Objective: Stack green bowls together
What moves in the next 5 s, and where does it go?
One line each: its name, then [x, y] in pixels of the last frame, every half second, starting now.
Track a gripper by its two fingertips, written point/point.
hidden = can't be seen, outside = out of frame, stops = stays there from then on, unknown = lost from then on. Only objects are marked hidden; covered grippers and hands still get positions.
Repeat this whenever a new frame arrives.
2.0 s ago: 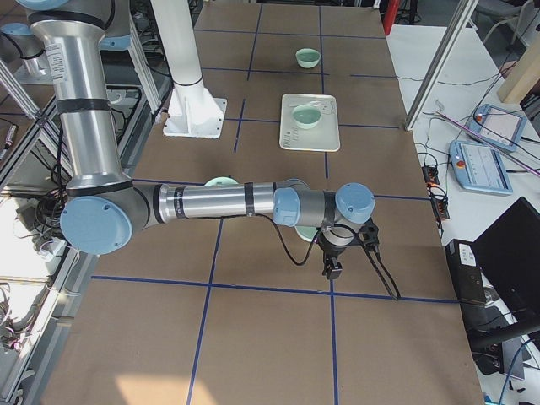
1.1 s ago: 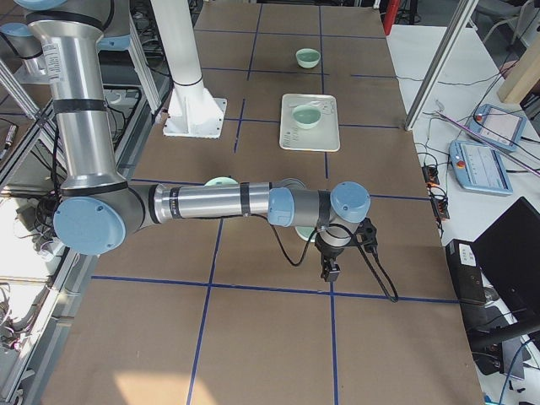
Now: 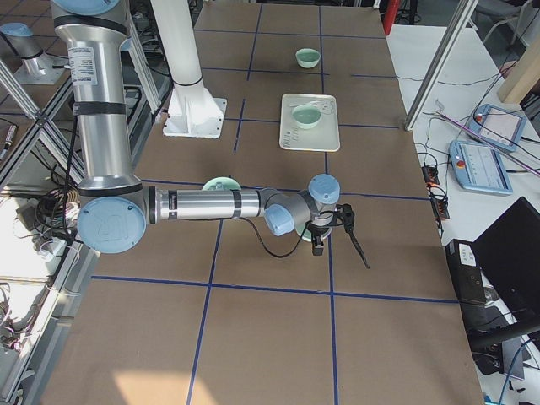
green bowl: [312, 227] [312, 222] [311, 217] [310, 194] [308, 150] [306, 107] [306, 107] [306, 111] stops
robot's right gripper: [313, 228]/[315, 251] [311, 229]/[312, 251] [310, 237]/[311, 240] [309, 197]/[309, 198] [300, 136]/[300, 137] [303, 116]/[303, 117] [307, 117]/[306, 118] [305, 119]/[304, 120] [306, 120]/[306, 121] stops

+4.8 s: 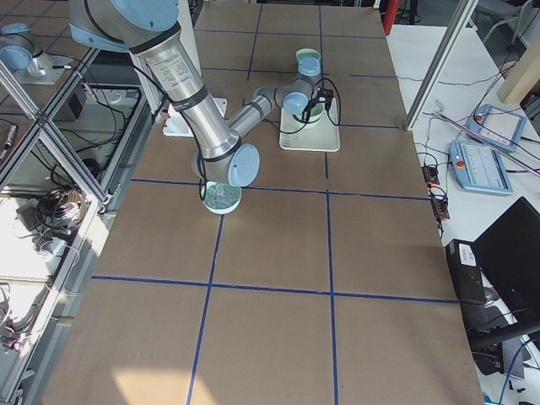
green bowl: [308, 58] [308, 58] [308, 58] [308, 58] [308, 58] [311, 63] [314, 68] [312, 84] [307, 102] [307, 105] [307, 107]
robot's left gripper: outside outside [314, 9]/[308, 14] [309, 34]/[306, 40] [306, 48]/[304, 53] [306, 54]/[306, 56] [313, 56]/[313, 56] [307, 84]/[307, 84] [303, 97]/[303, 98] [304, 101]/[304, 101] [305, 101]/[305, 102]
robot's right gripper: [306, 121]/[306, 122] [309, 111]/[306, 124] [322, 113]/[317, 131] [330, 131]/[326, 151] [330, 134]/[326, 153] [330, 134]/[326, 153] [330, 134]/[327, 153] [331, 144]/[328, 164] stops

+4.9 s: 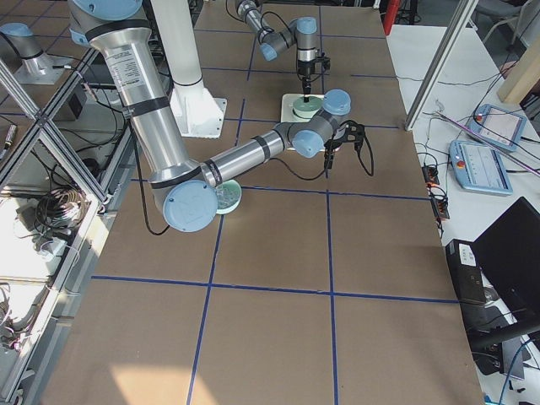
robot's left gripper: [305, 101]/[305, 102] [305, 101]/[305, 101] [305, 98]/[306, 102] [312, 73]/[310, 79] [322, 35]/[316, 42] outside/[321, 4] outside outside stops
robot's right gripper: [331, 146]/[328, 166] [331, 146]/[328, 166] [331, 146]/[328, 166] [332, 149]/[329, 169] [333, 188]/[335, 211] [335, 224]/[343, 251] [329, 235]/[336, 263] [326, 238]/[332, 266] stops

